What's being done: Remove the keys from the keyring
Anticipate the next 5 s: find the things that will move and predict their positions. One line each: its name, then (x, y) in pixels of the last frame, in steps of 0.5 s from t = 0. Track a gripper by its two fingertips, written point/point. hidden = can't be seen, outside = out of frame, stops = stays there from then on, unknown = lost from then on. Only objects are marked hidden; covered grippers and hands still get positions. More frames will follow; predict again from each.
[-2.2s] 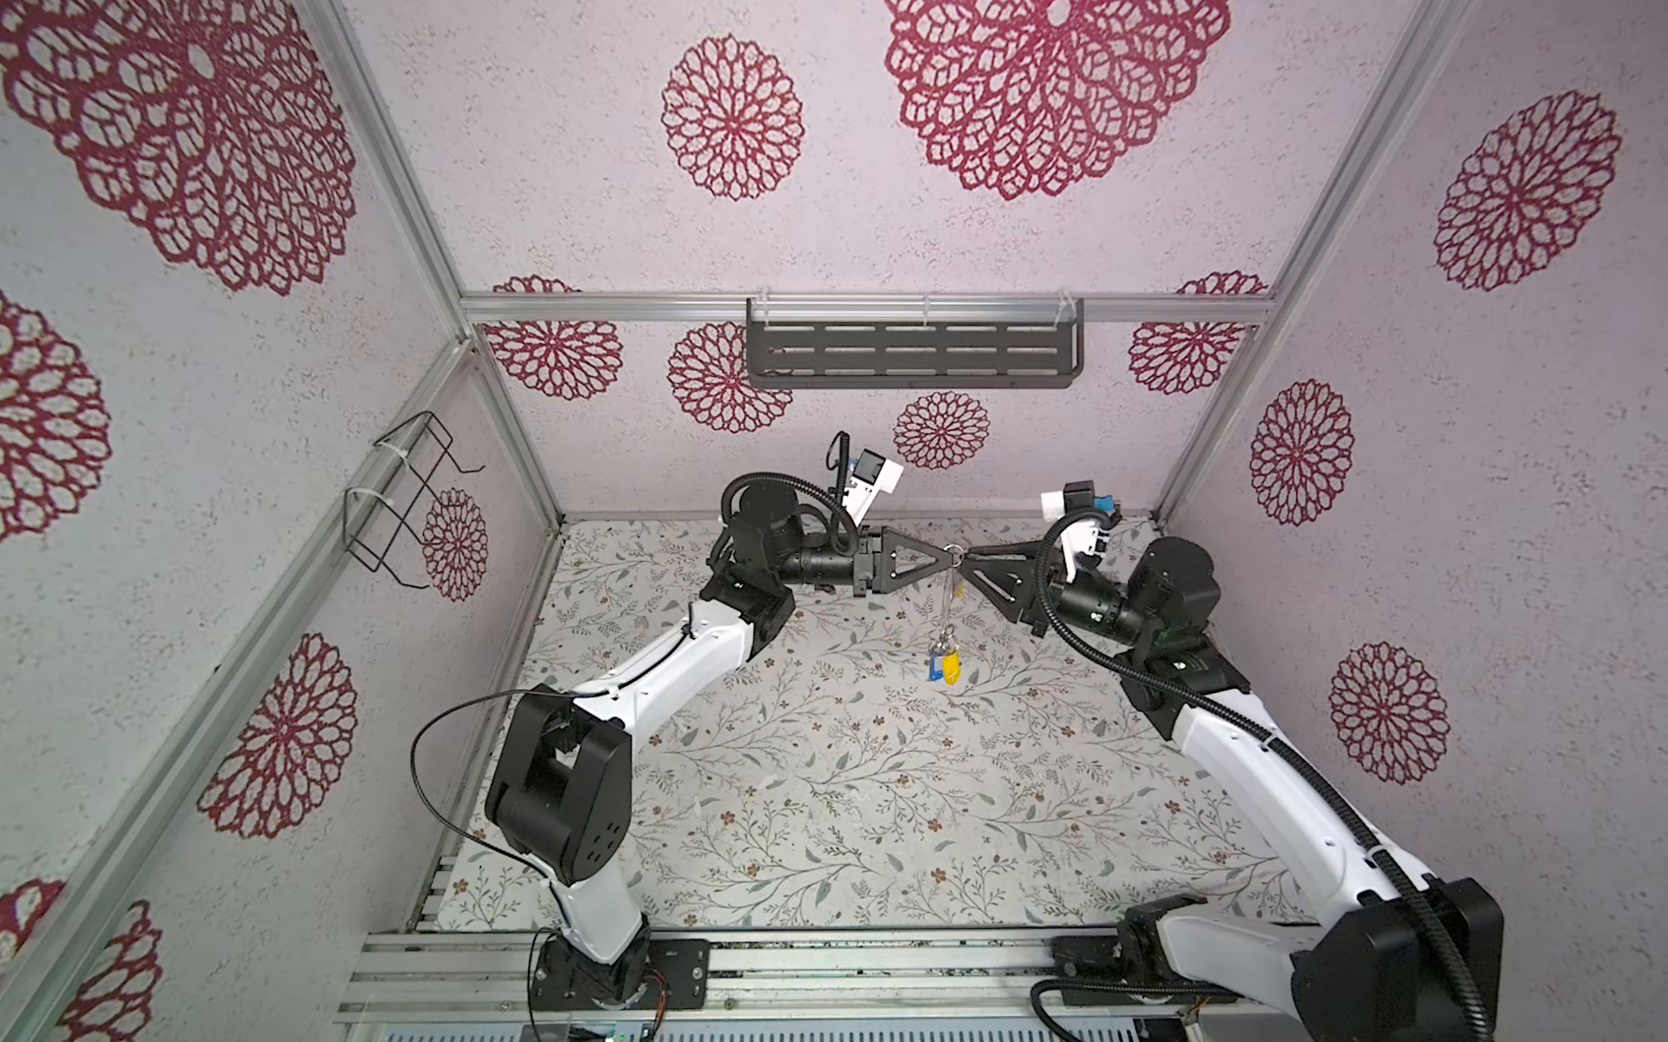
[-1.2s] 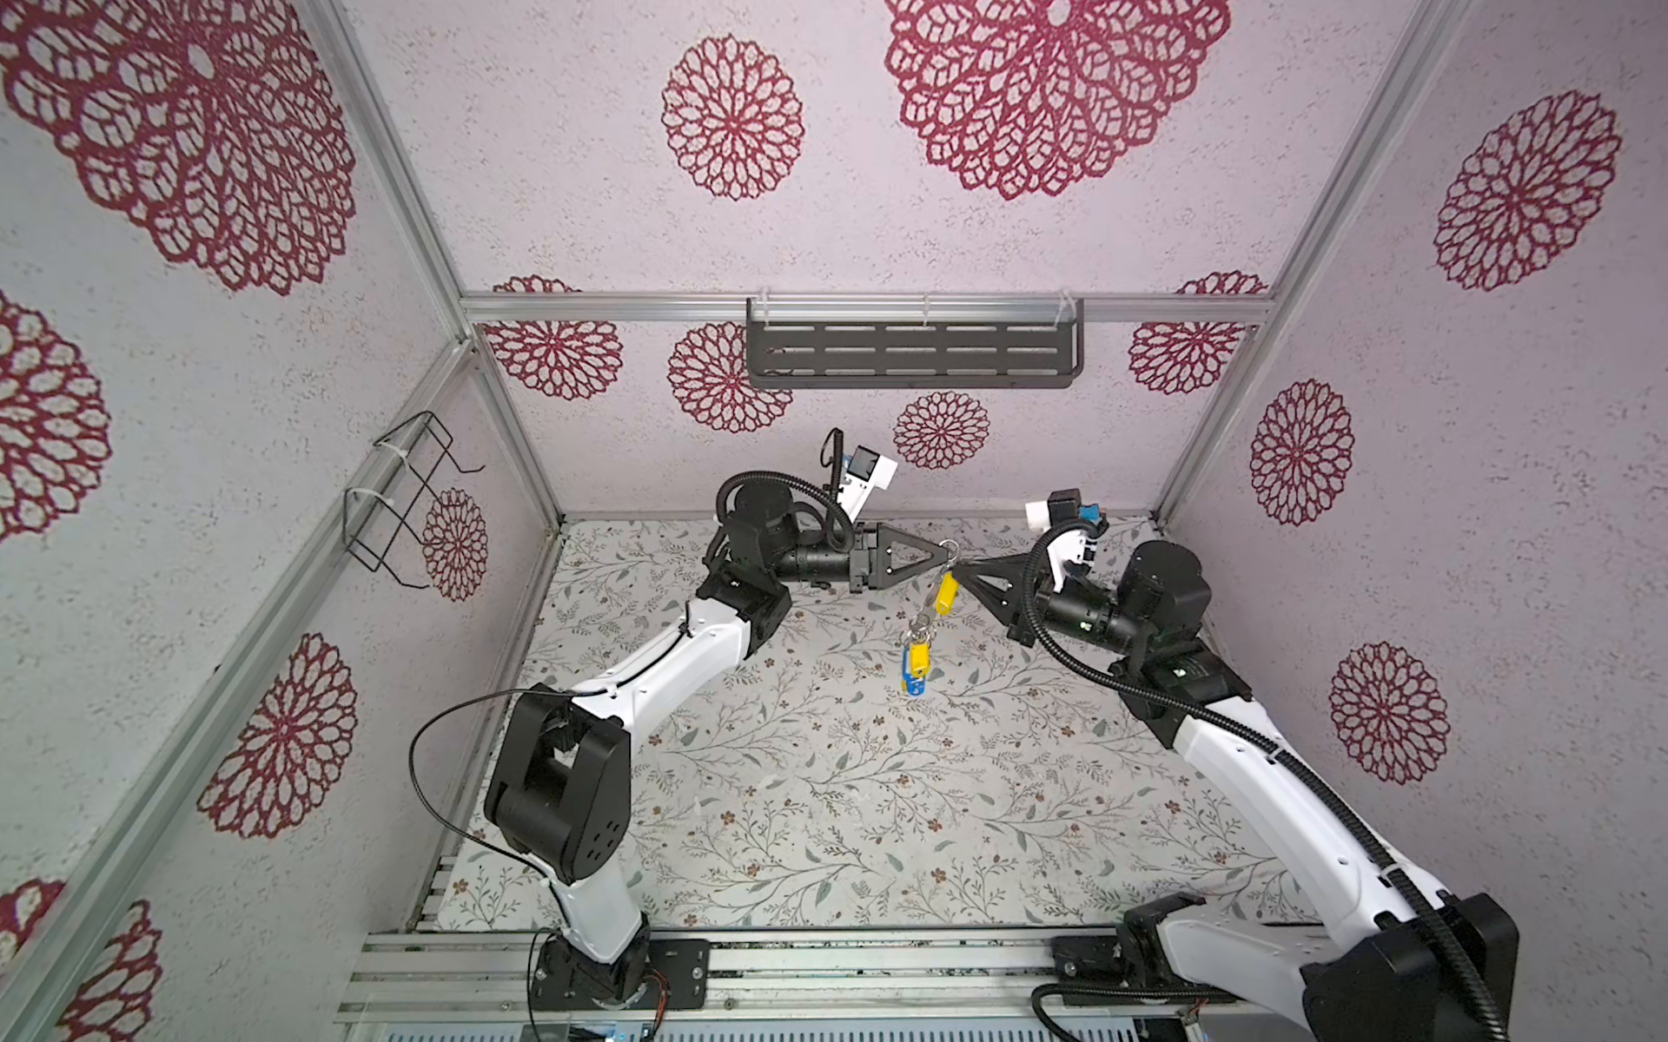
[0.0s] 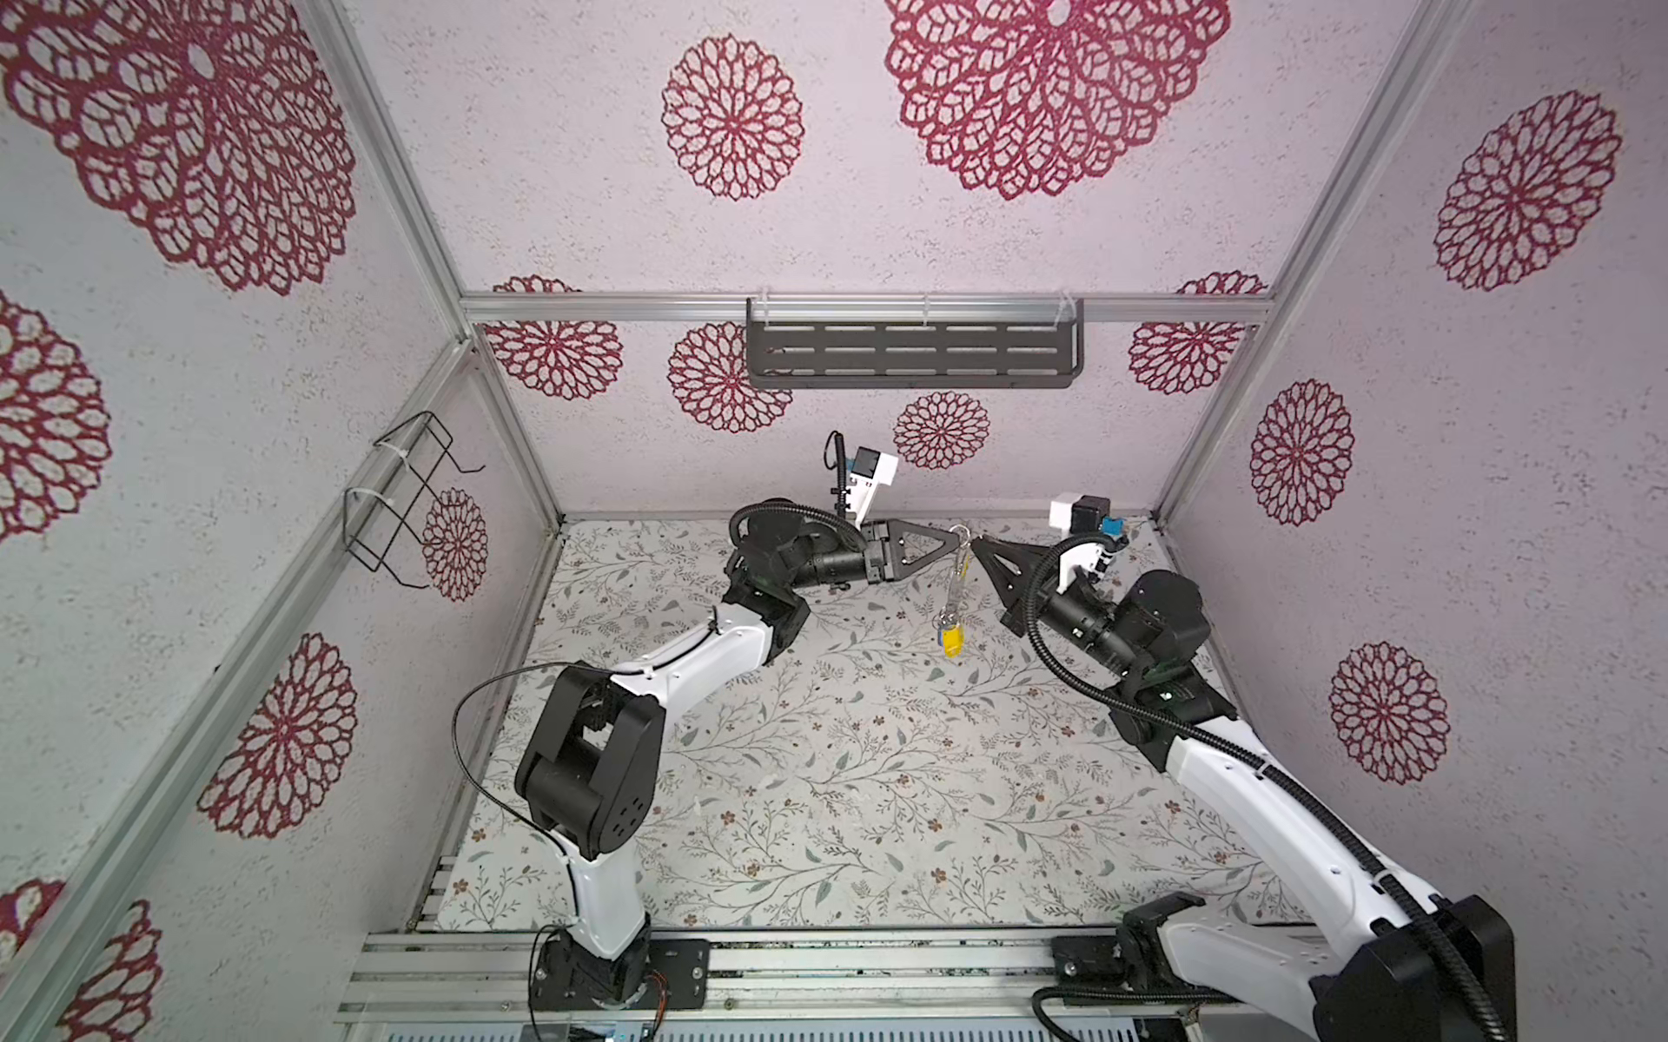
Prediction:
metal keyring plate with blue and yellow tags: (956, 589) (954, 594) (915, 599) (899, 597) (907, 607) (916, 618) (920, 630) (929, 619) (936, 608) (936, 598) (940, 594)
yellow-tagged key: (967, 550) (964, 555) (925, 573) (915, 573) (916, 589) (917, 604) (915, 617) (931, 603) (944, 591) stops
robot's left gripper: (955, 540)/(955, 540) (955, 537)/(955, 537) (927, 551)/(928, 551) (912, 554)/(912, 554) (915, 566)/(915, 566) (918, 601)/(919, 602) (922, 600)/(922, 601) (928, 565)/(928, 565) (941, 562)/(941, 563) (946, 557)/(947, 557) (946, 550)/(946, 550)
robot's right gripper: (974, 544)/(974, 544) (973, 544)/(973, 544) (947, 547)/(947, 547) (952, 542)/(952, 542) (968, 515)/(977, 522) (953, 576)/(955, 589) (940, 585)/(941, 600) (937, 584)/(942, 597) (962, 565)/(977, 563) (944, 571)/(958, 562) (940, 572)/(952, 564)

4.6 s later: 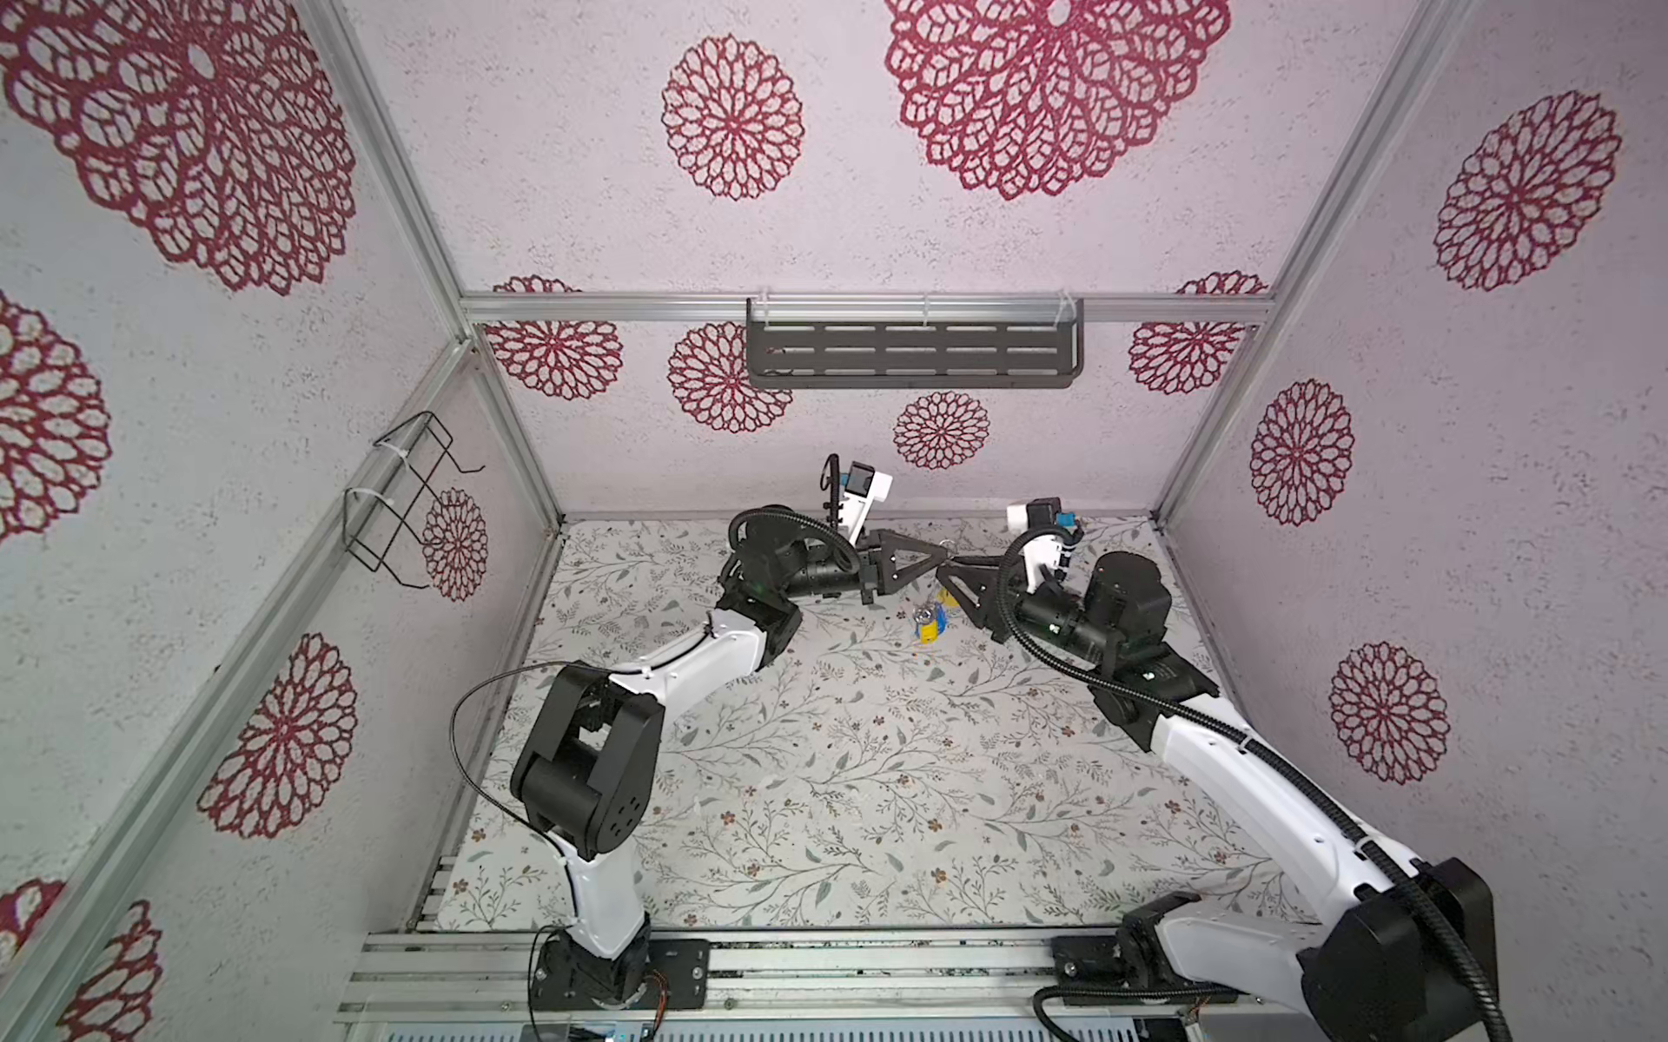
metal keyring plate with blue and yellow tags: (936, 597) (941, 594) (941, 617) (928, 615) (919, 600) (955, 622) (962, 630) (943, 622) (935, 620) stops
robot's left gripper: (946, 555)/(947, 555) (947, 550)/(947, 550) (947, 554)/(947, 554) (949, 556)/(949, 556) (951, 551)/(951, 551) (954, 568)/(955, 569) (954, 577)/(954, 577) (955, 577)/(955, 578) (953, 588)/(953, 589) (949, 585)/(949, 585) (946, 558)/(946, 559)
robot's right gripper: (941, 570)/(953, 562) (941, 579)/(955, 568) (977, 585)/(995, 573) (948, 583)/(968, 571) (929, 577)/(941, 569) (972, 575)/(972, 575) (975, 577)/(975, 577) (967, 570)/(968, 570) (972, 581)/(973, 581) (966, 589)/(966, 589) (939, 580)/(939, 580)

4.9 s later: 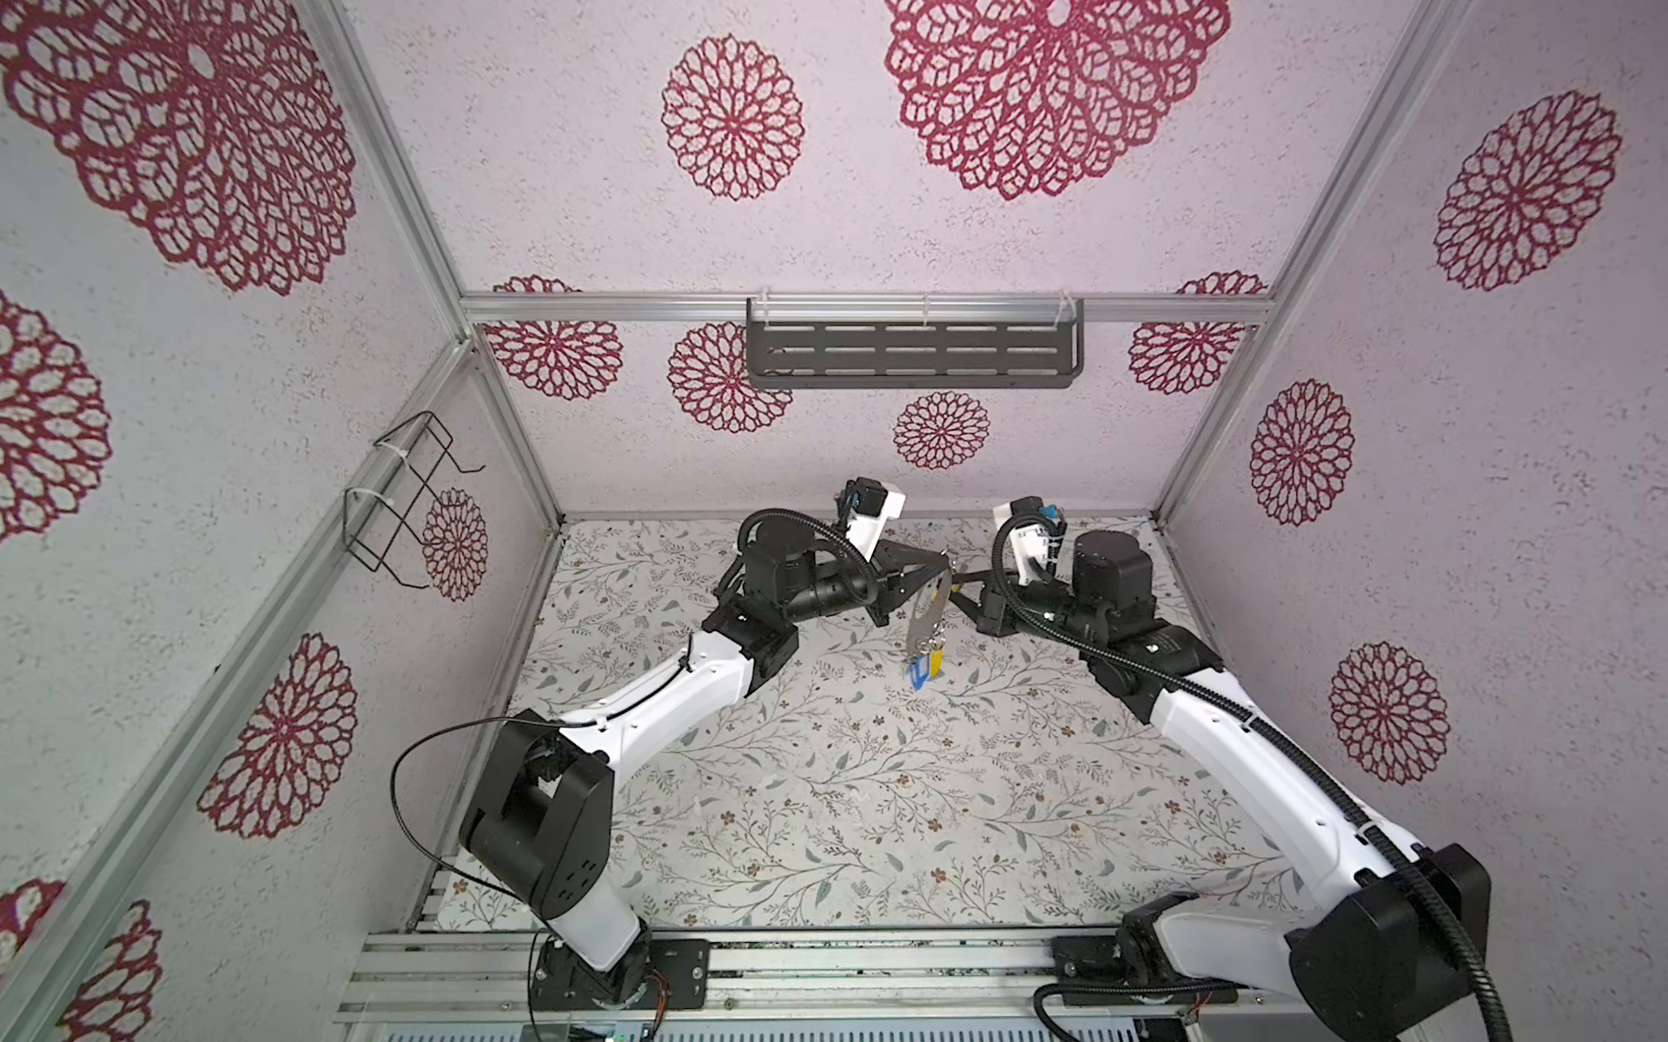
yellow-tagged key: (956, 591) (961, 589) (960, 599) (958, 603) (956, 604) (953, 597) (955, 586) (967, 594) (967, 597) (959, 594) (936, 630)
robot's right gripper: (945, 582)/(945, 582) (944, 574)/(944, 574) (961, 575)/(962, 575) (962, 581)/(963, 581) (949, 594)/(949, 594) (925, 582)/(926, 582) (961, 568)/(962, 568) (961, 576)/(961, 576) (960, 583)/(960, 583) (941, 588)/(941, 588) (932, 615)/(932, 616)

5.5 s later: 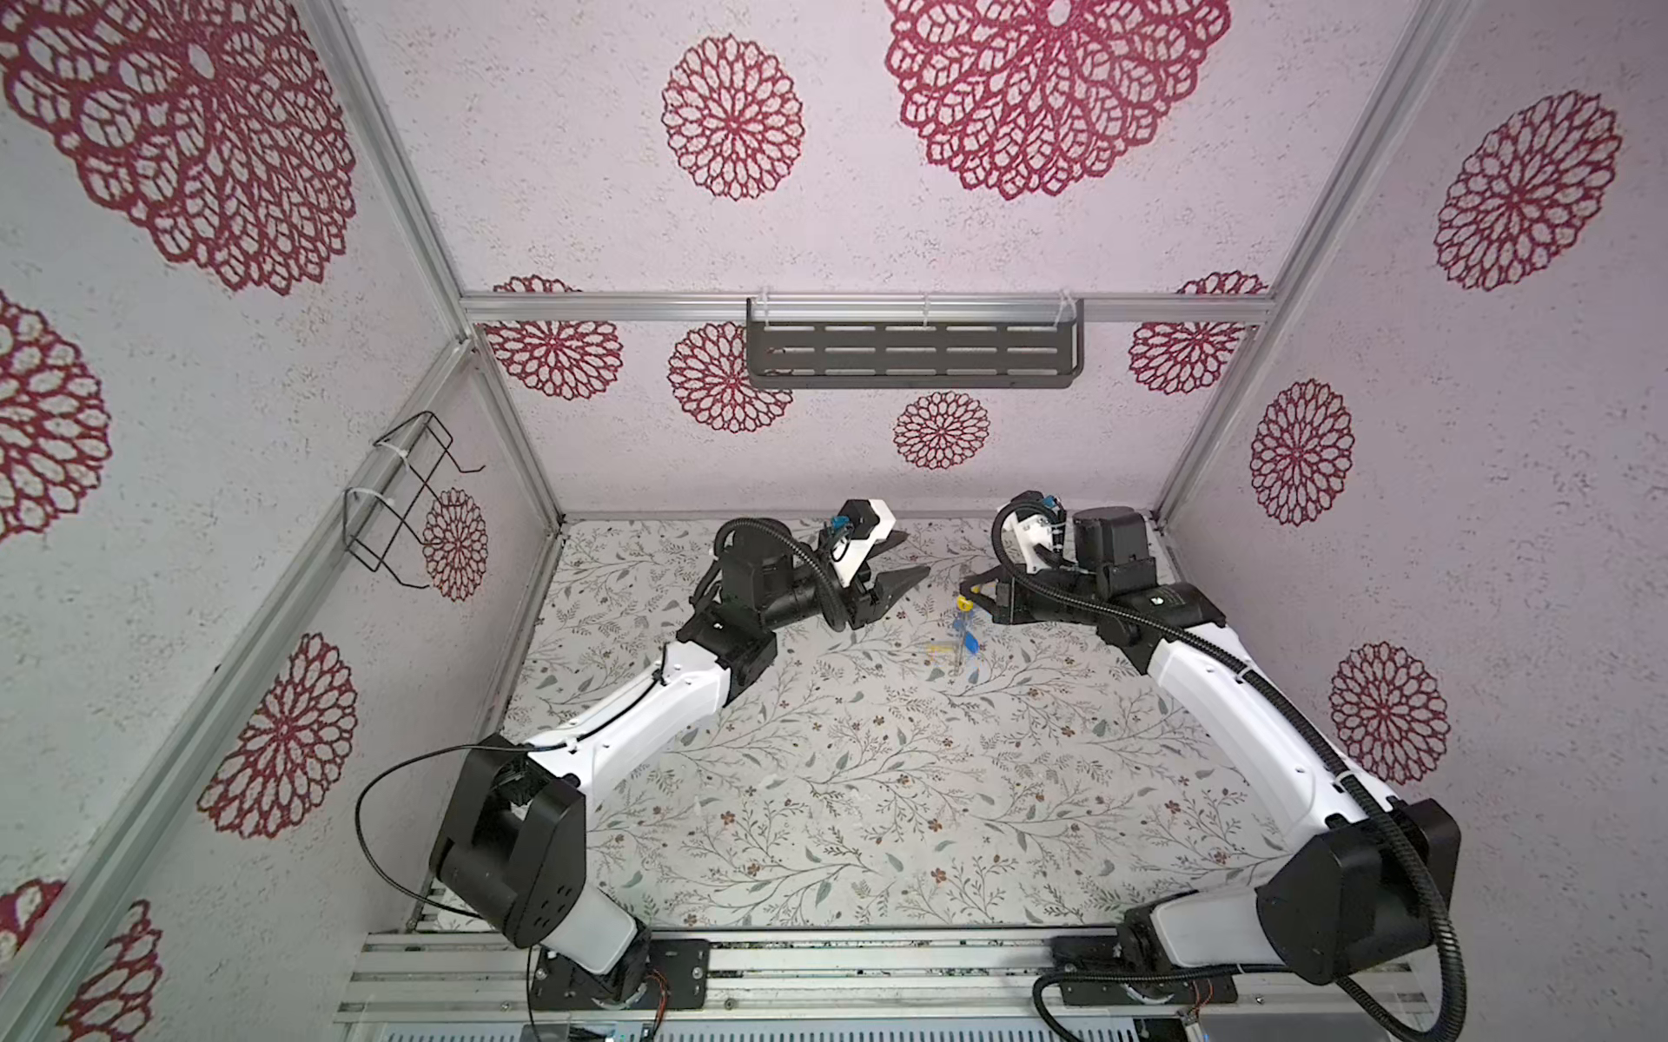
robot's left gripper: (908, 539)/(929, 573) (911, 567)/(927, 604) (911, 552)/(925, 586) (942, 592)/(953, 621) (953, 584)/(955, 594) (949, 578)/(955, 600) (952, 578)/(958, 601) (959, 587)/(965, 611) (969, 591)/(973, 605) (969, 600)/(969, 601) (963, 583)/(963, 583)

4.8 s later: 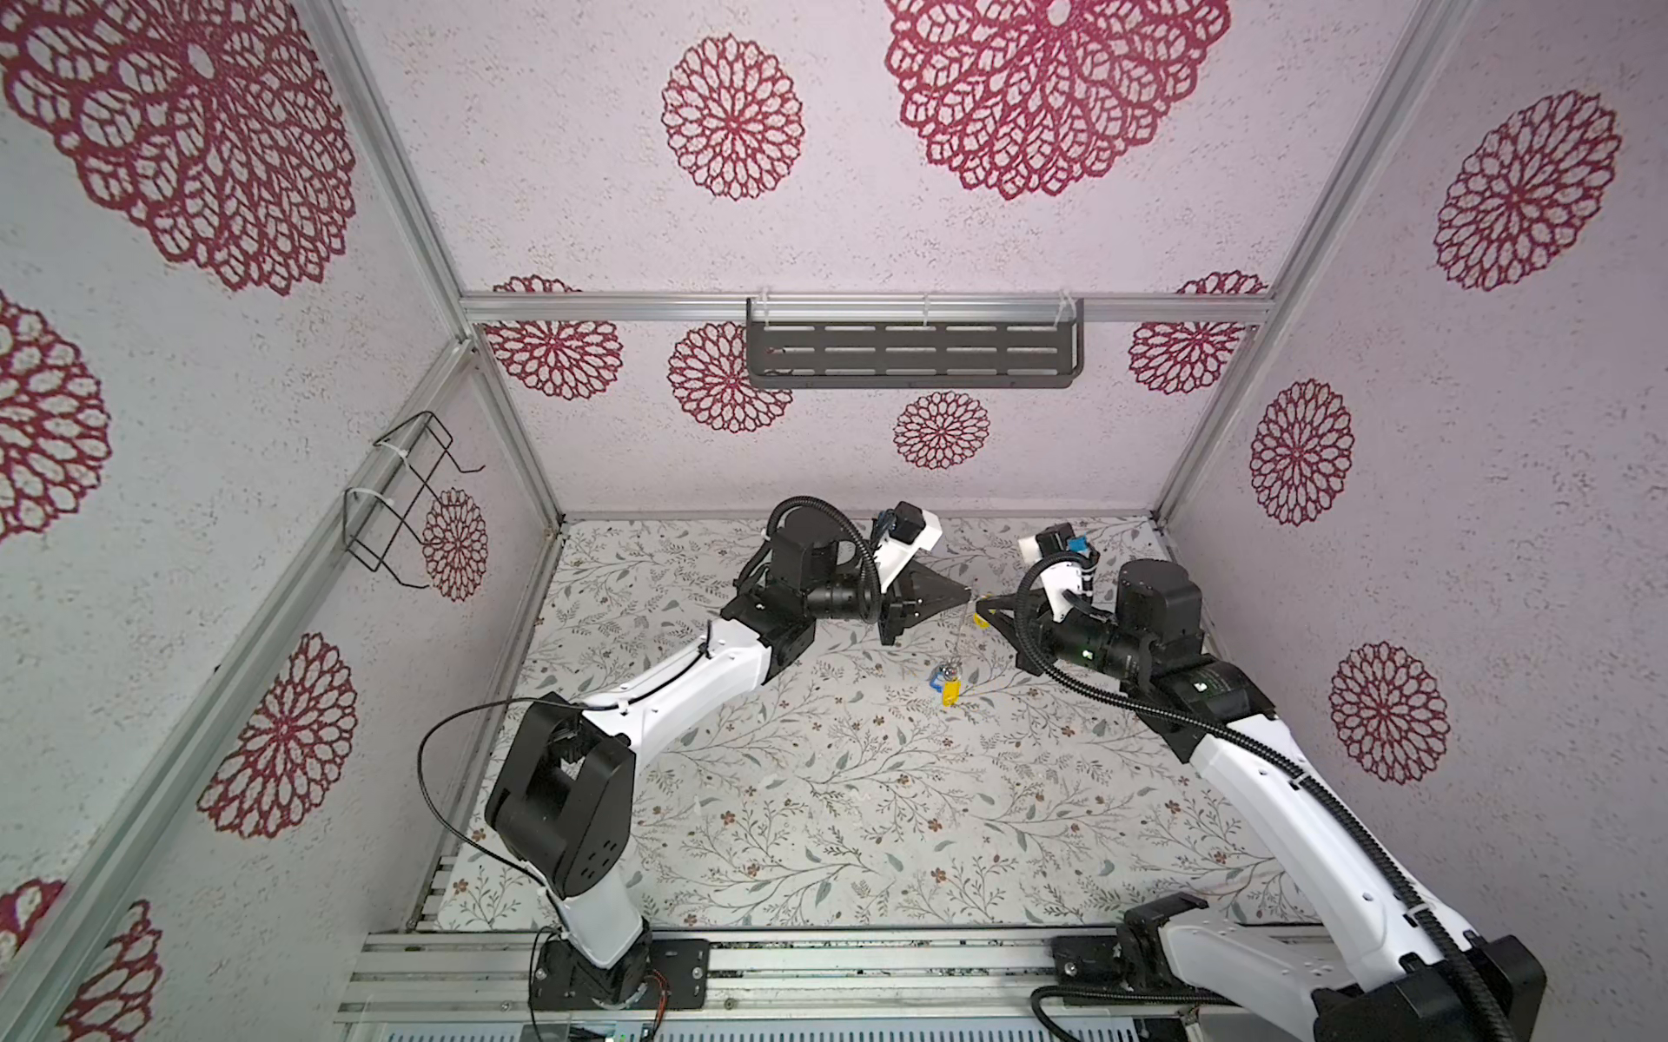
metal keyring plate with blue and yellow tags: (956, 649) (946, 603) (948, 575) (933, 568) (931, 571) (938, 573) (946, 593) (951, 610) (951, 619) (939, 635) (931, 628)
yellow-tagged key: (980, 620) (963, 578) (954, 554) (949, 544) (951, 542) (951, 542) (966, 555) (977, 567) (975, 573) (963, 597) (952, 604)
robot's left gripper: (966, 594)/(966, 595) (951, 525)/(951, 525) (949, 515)/(949, 515) (947, 508)/(947, 508) (947, 508)/(947, 508) (948, 509)/(948, 509) (949, 513)/(949, 513) (954, 550)/(955, 550) (957, 568)/(957, 568) (942, 590)/(943, 590) (936, 590)/(936, 590)
robot's right gripper: (982, 603)/(982, 603) (989, 589)/(996, 586) (1002, 523)/(1004, 520) (962, 527)/(963, 524) (969, 543)/(979, 534) (945, 556)/(962, 540) (952, 545)/(953, 544) (977, 554)/(978, 554) (969, 558)/(969, 557) (958, 579)/(959, 579) (949, 586)/(949, 586)

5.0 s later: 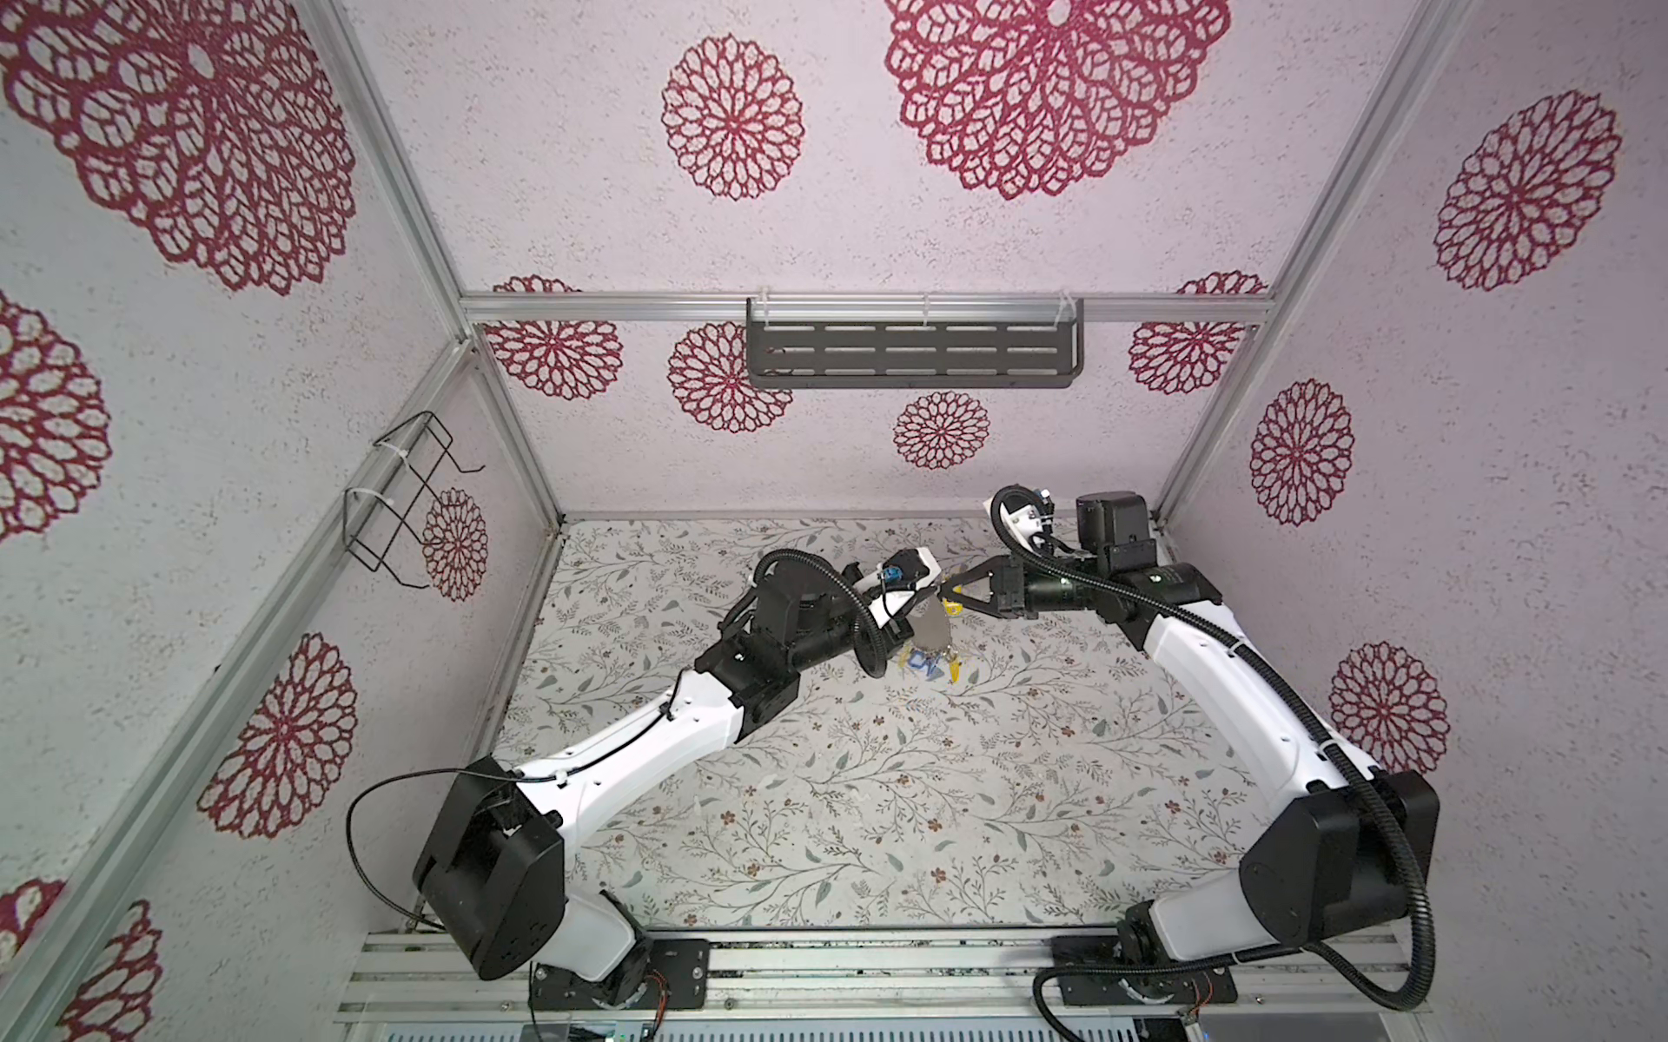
metal keyring plate with blue and yellow tags: (930, 628) (938, 634) (937, 613) (938, 591) (935, 566) (916, 546) (910, 540) (941, 554) (934, 545) stops
yellow-tagged key: (951, 604) (959, 603) (959, 590) (963, 571) (961, 551) (941, 550) (927, 547) (974, 598) (958, 521) stops
robot's left gripper: (936, 590)/(936, 590) (941, 582)/(941, 583) (945, 551)/(945, 552) (944, 533)/(945, 533) (948, 506)/(948, 506) (942, 495)/(942, 495) (929, 488)/(930, 488) (920, 483)/(920, 483) (937, 488)/(937, 488) stops
robot's right gripper: (949, 587)/(949, 587) (954, 591)/(954, 591) (944, 575)/(945, 575) (960, 555)/(961, 555) (950, 538)/(950, 538) (937, 537)/(938, 536) (919, 529)/(919, 529) (965, 559)/(983, 556) (974, 503)/(983, 499) (961, 499)/(968, 495) (965, 491)/(976, 484)

